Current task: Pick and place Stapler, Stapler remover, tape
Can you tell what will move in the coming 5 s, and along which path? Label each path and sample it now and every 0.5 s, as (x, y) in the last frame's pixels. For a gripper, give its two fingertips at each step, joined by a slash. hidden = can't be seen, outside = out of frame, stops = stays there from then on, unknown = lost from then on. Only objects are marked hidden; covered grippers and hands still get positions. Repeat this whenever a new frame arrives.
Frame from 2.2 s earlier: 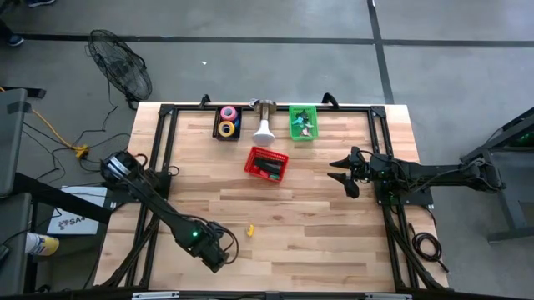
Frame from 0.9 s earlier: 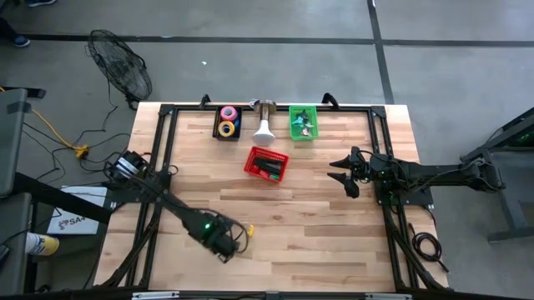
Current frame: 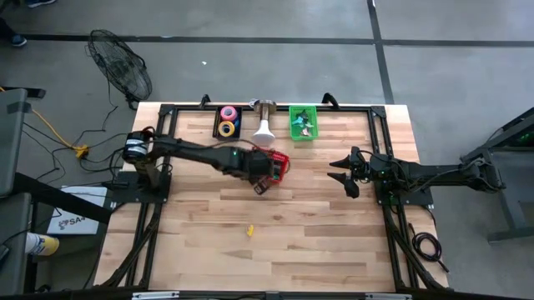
robot's left gripper: (255, 171)/(257, 173) (262, 165)/(263, 168) (266, 163)/(269, 172) (259, 163)/(266, 172) (250, 198)/(261, 202) (245, 220)/(257, 223) (244, 226)/(256, 228) (244, 228)/(256, 230) (244, 228)/(256, 230) (247, 230)/(253, 231) (250, 222)/(252, 223)

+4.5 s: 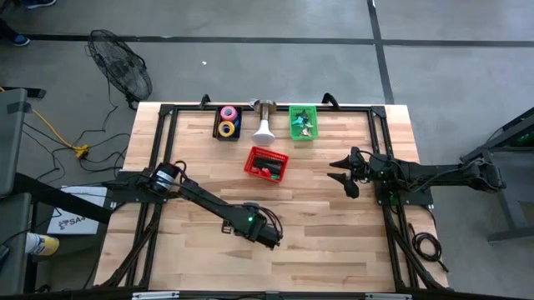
robot's left gripper: (247, 230)/(253, 231) (250, 222)/(252, 223) (257, 181)/(258, 183) (269, 167)/(270, 169) (276, 167)/(277, 172) (272, 162)/(275, 170) (276, 157)/(277, 165) (267, 164)/(268, 172) (235, 167)/(236, 175) (221, 173)/(221, 181) (215, 175)/(213, 183)

